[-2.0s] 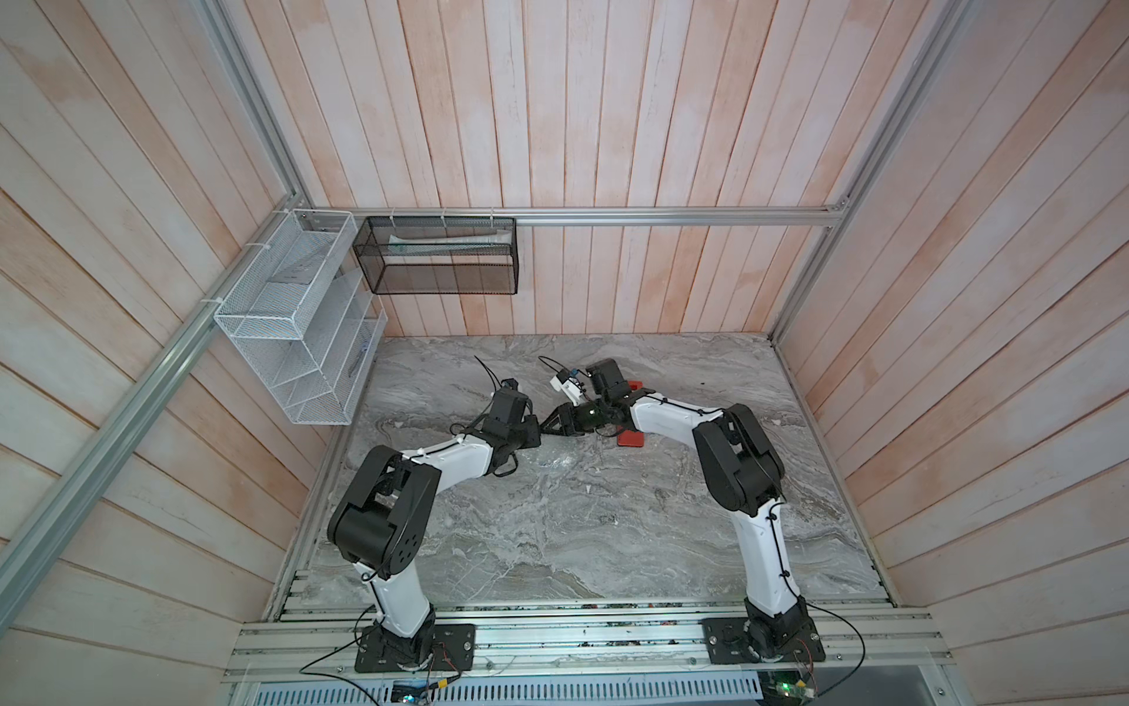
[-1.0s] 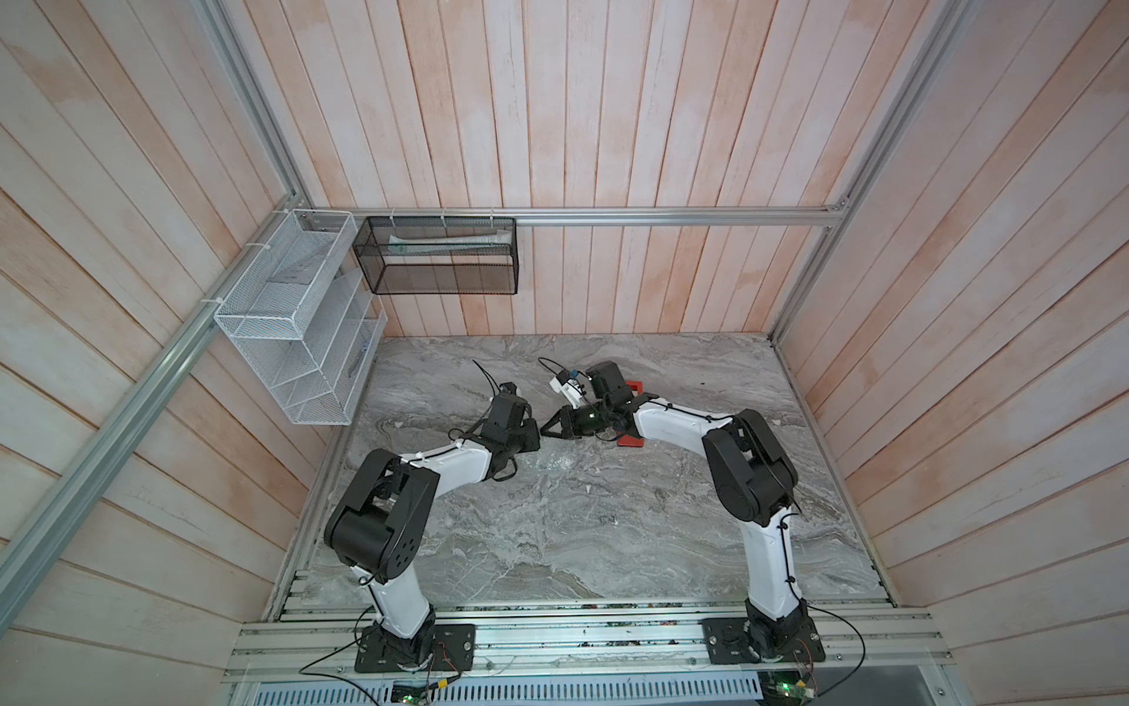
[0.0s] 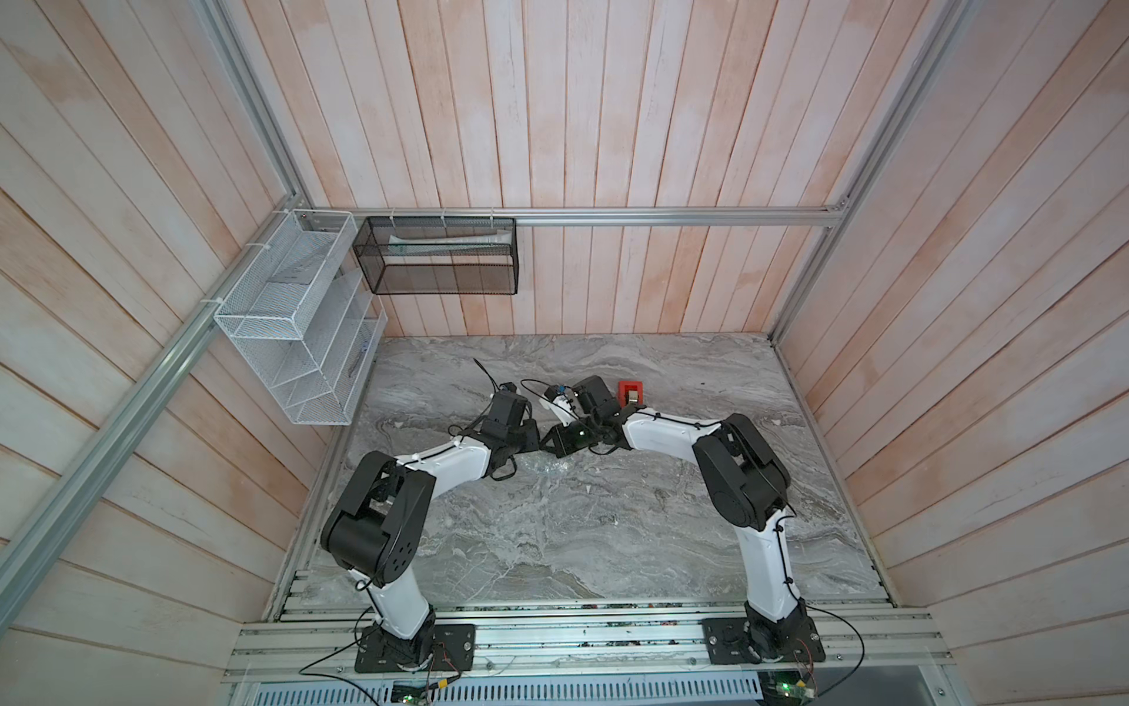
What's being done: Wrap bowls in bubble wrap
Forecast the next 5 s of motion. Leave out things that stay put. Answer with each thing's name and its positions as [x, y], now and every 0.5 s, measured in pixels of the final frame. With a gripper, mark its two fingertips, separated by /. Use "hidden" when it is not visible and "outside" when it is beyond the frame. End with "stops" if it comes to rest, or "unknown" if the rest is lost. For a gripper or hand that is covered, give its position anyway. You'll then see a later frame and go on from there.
robot's left gripper: [522, 434]/[538, 431] [520, 435]/[539, 433] [524, 437]/[542, 435] [523, 434]/[541, 431] [523, 430]/[542, 425] [520, 432]/[539, 426] [510, 437]/[528, 429] [505, 440]/[523, 433] stops

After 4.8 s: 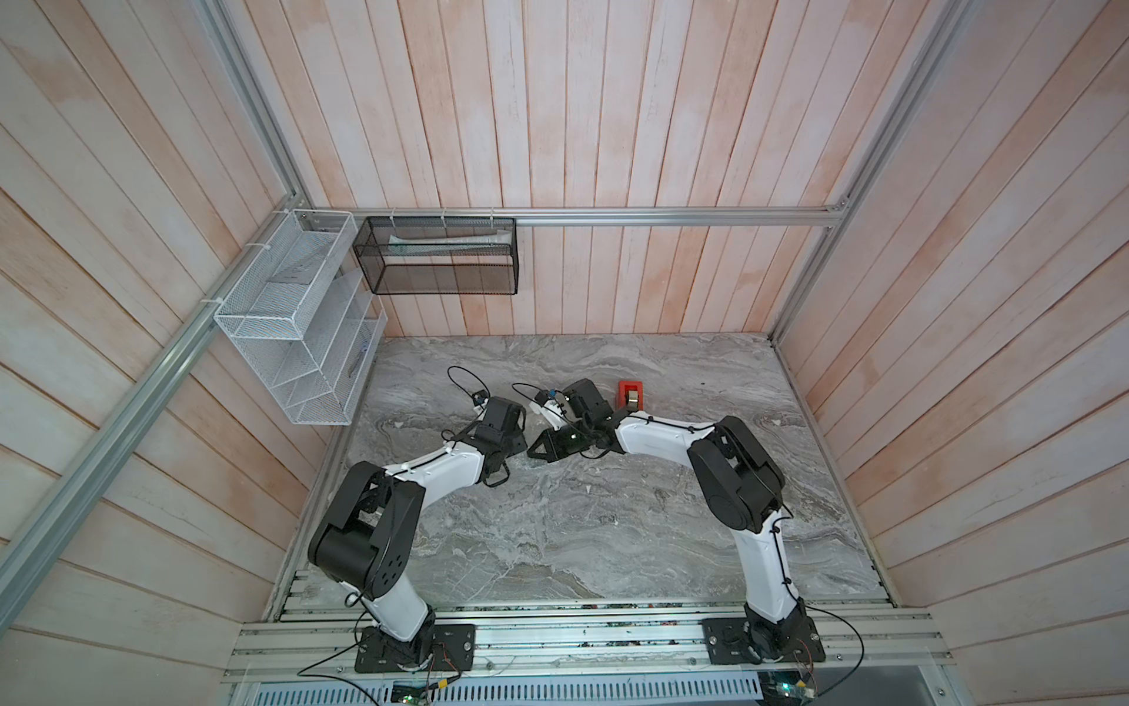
robot's left gripper: [497, 441]/[516, 433] [498, 440]/[516, 432] [495, 441]/[513, 432] [489, 430]/[509, 419] [471, 428]/[495, 415] [406, 443]/[448, 420] [390, 458]/[436, 439] [400, 451]/[445, 439] [409, 434]/[453, 428] stops
robot's right gripper: [528, 454]/[528, 454] [531, 447]/[531, 447] [530, 442]/[530, 442] [530, 433]/[531, 433] [522, 416]/[531, 416] [604, 386]/[636, 387] [721, 415]/[763, 428] [737, 432]/[780, 444] [728, 428]/[771, 436] stops

